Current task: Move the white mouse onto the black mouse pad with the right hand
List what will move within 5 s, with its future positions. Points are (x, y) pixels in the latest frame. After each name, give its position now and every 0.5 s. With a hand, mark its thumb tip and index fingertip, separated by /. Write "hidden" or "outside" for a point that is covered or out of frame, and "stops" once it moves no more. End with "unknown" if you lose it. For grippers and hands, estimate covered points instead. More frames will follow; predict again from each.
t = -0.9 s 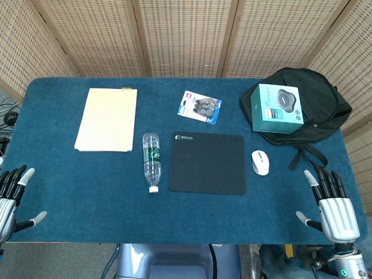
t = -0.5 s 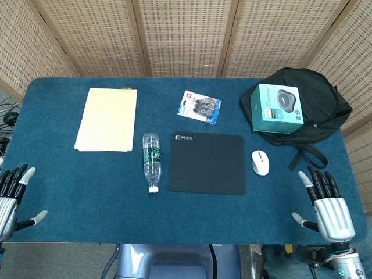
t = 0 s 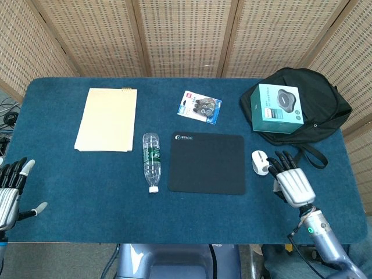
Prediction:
white mouse: (260, 163) hidden hidden (265, 164) (268, 164) (268, 164) (264, 163) (260, 161) (260, 161) (257, 162) (226, 167)
left hand: (46, 203)/(34, 161) (50, 201)/(40, 159) (51, 202)/(40, 160) (50, 202)/(39, 160) (59, 207)/(56, 166) (65, 212)/(66, 171) (59, 210)/(58, 169) (57, 209)/(54, 168) (57, 207)/(53, 166) (57, 206)/(53, 165) (54, 203)/(49, 162)
right hand: (275, 182)/(263, 169) (255, 173)/(244, 163) (251, 171)/(242, 161) (265, 167)/(256, 153) (287, 167)/(279, 154) (293, 177)/(286, 167) (271, 181)/(266, 174) (265, 181)/(255, 156) (267, 178)/(257, 150) (263, 174)/(252, 153) (228, 175)/(215, 162)

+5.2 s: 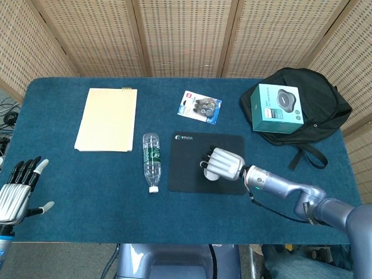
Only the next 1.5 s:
right hand: (214, 176)/(201, 166) (208, 173)/(196, 167) (212, 168)/(200, 162) (214, 166)/(199, 157)

